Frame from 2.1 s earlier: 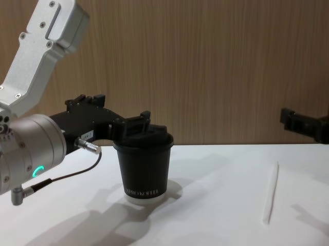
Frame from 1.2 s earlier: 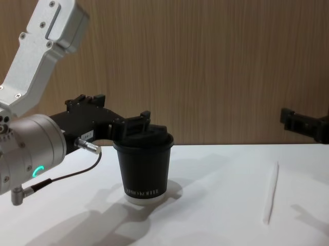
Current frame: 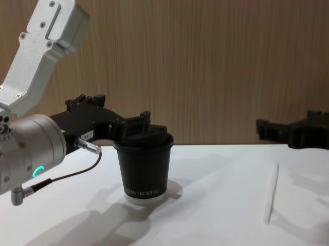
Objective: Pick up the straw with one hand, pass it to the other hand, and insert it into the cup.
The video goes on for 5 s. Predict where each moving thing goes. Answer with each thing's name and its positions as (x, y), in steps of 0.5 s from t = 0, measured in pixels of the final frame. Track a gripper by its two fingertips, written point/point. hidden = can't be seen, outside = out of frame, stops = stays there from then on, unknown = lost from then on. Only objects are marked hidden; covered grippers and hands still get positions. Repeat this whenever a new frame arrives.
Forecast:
white straw: (271, 193) (271, 193) (271, 193) (271, 193) (271, 193) (271, 193) (271, 193) (272, 193) (273, 193) (272, 193) (271, 177)
right gripper: (260, 127)/(310, 117) (255, 149)/(306, 136) (261, 169)/(310, 157) (259, 178)/(305, 170) (260, 183)/(303, 175) (259, 188)/(302, 181) (258, 193)/(299, 186) (261, 197)/(297, 190) (267, 198)/(290, 193) (274, 198)/(283, 196) (278, 184)/(282, 182)

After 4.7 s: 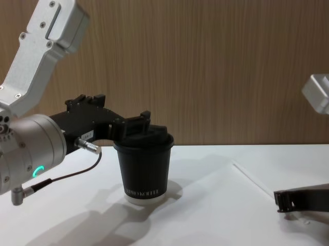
white straw: (271, 193) (271, 167) (270, 137) (262, 92) (251, 63) (241, 34) (217, 23) (196, 24) (190, 25) (188, 25) (186, 25)
left gripper: (147, 117)/(101, 100) (147, 117)/(101, 100) (147, 117)/(101, 100) (147, 117)/(101, 100) (147, 117)/(101, 100) (147, 117)/(101, 100) (147, 117)/(101, 100) (147, 117)/(101, 100) (149, 104)/(103, 90) (154, 82)/(107, 74) (158, 60)/(111, 58)
right gripper: (277, 198)/(281, 196) (279, 174)/(283, 173) (279, 146)/(283, 144) (272, 101)/(276, 100) (260, 70)/(264, 71) (249, 39)/(252, 43) (223, 28)/(227, 31) (204, 29)/(208, 32) (200, 32)/(203, 35) (200, 33)/(203, 37) (200, 35)/(203, 38)

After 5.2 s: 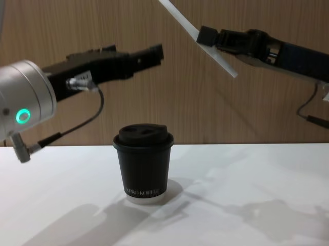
white straw: (186, 25) (186, 25) (186, 25) (186, 25) (186, 25) (186, 25) (186, 25) (186, 25) (184, 25) (182, 26) (179, 28)
left gripper: (160, 52)/(113, 51) (151, 23)/(113, 28) (143, 0)/(114, 10) (142, 0)/(122, 15) (148, 0)/(132, 18) (161, 0)/(145, 21) (171, 0)/(155, 25) (176, 0)/(161, 24) (175, 2)/(164, 19) (174, 3)/(167, 13) (171, 4)/(167, 10)

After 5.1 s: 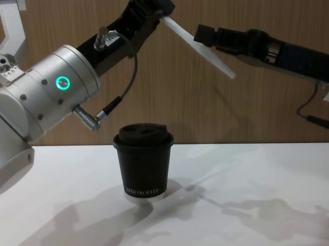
white straw: (177, 29) (173, 35) (155, 39) (138, 38) (124, 38) (123, 43) (123, 48) (123, 53) (124, 57) (126, 65) (126, 77)
left gripper: (170, 5)/(167, 11) (167, 5)/(162, 11) (153, 5)/(149, 10) (140, 4)/(136, 9) (130, 5)/(125, 9) (131, 16)/(126, 18) (132, 26)/(126, 27) (132, 34)/(127, 34) (133, 39)/(127, 38) (135, 47)/(129, 47) (136, 58)/(130, 57)
right gripper: (197, 34)/(202, 39) (191, 29)/(200, 40) stops

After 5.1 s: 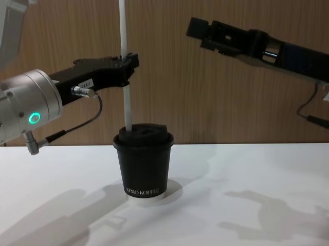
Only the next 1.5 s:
white straw: (126, 79) (131, 117) (133, 121) (132, 121)
left gripper: (136, 60)/(130, 59) (145, 73)/(120, 72) (150, 81)/(113, 78) (150, 84)/(107, 80)
right gripper: (190, 27)/(203, 42) (190, 27)/(203, 42) (192, 34)/(206, 46) (194, 44)/(209, 52)

